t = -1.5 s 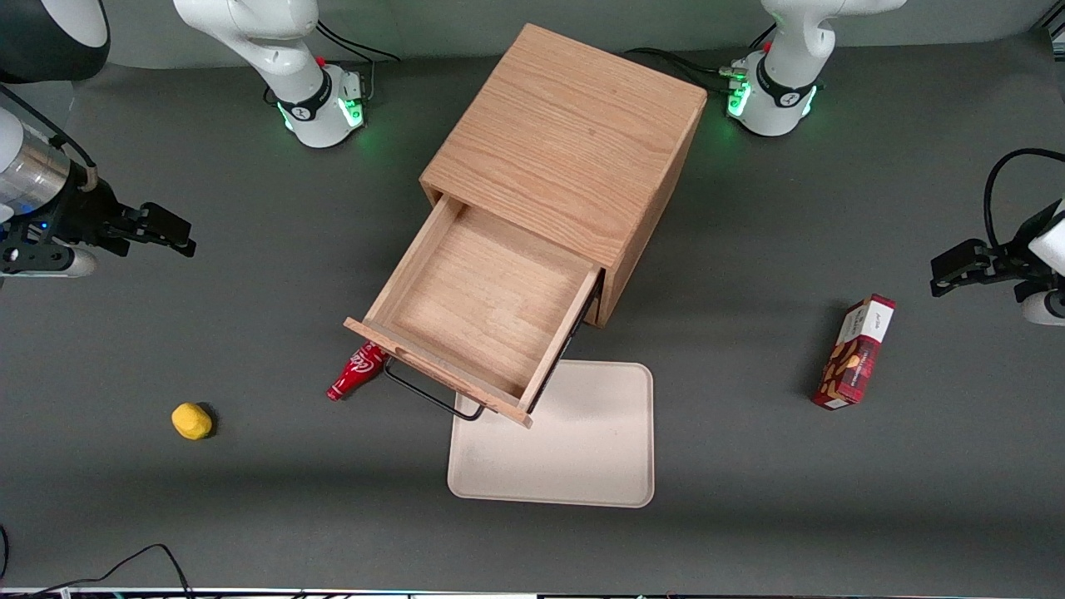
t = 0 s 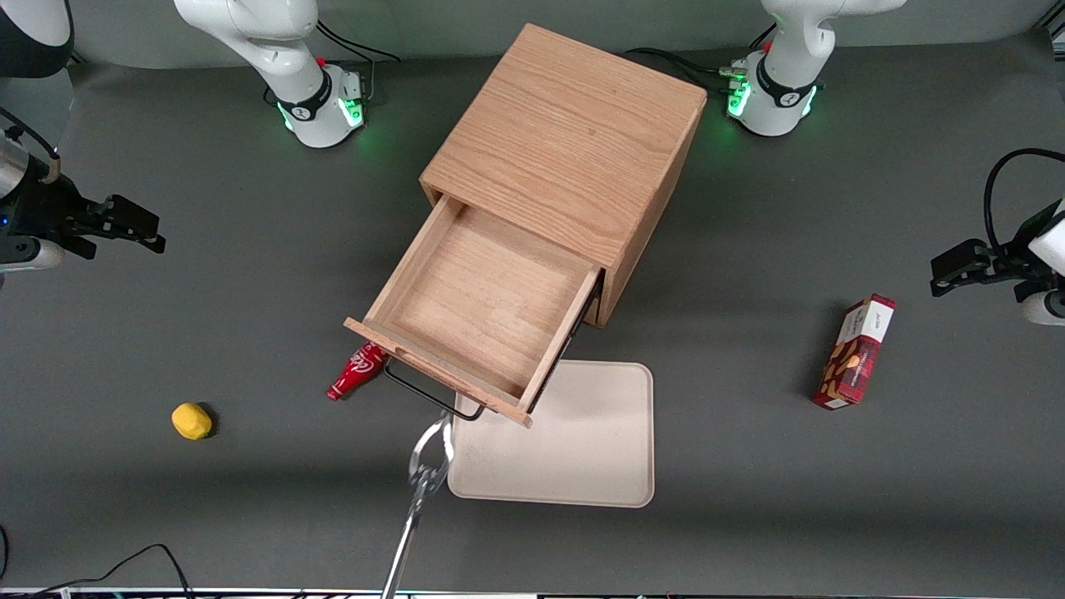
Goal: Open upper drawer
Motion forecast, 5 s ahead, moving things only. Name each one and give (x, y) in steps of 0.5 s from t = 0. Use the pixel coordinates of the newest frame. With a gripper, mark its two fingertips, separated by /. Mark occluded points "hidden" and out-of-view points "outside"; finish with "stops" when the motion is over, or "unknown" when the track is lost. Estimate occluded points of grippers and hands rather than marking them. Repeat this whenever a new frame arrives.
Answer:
wooden upper drawer with black handle: (479, 311) (524, 234) (549, 191) (549, 191) (549, 191) (549, 191) (549, 191) (549, 191) (546, 198) (540, 210) (534, 221)
long metal rod with looped end: (418, 499) (452, 453) (433, 434) (384, 441) hidden hidden hidden hidden hidden hidden hidden
gripper: (97, 254)/(161, 248) (106, 259)/(169, 251) (105, 259)/(169, 251) (93, 252)/(155, 251) (113, 252)/(176, 250) (200, 259)/(264, 244) (377, 247)/(431, 210) (468, 266)/(504, 219) (485, 287)/(515, 240) (482, 300)/(511, 255) (467, 319)/(496, 274)

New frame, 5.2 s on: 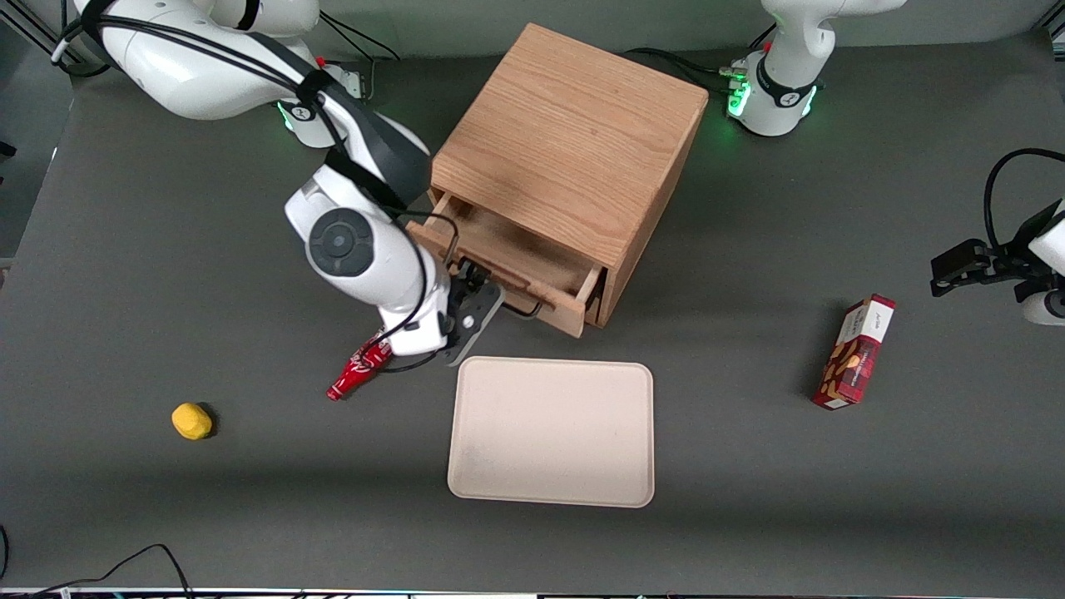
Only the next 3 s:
wooden upper drawer with black handle: (532, 225) (506, 268) (479, 311) stops
gripper: (454, 336)/(485, 292) (387, 408)/(424, 365) (364, 427)/(404, 385) (359, 432)/(401, 390) (365, 433)/(406, 393) (334, 429)/(380, 386) (159, 337)/(223, 311)

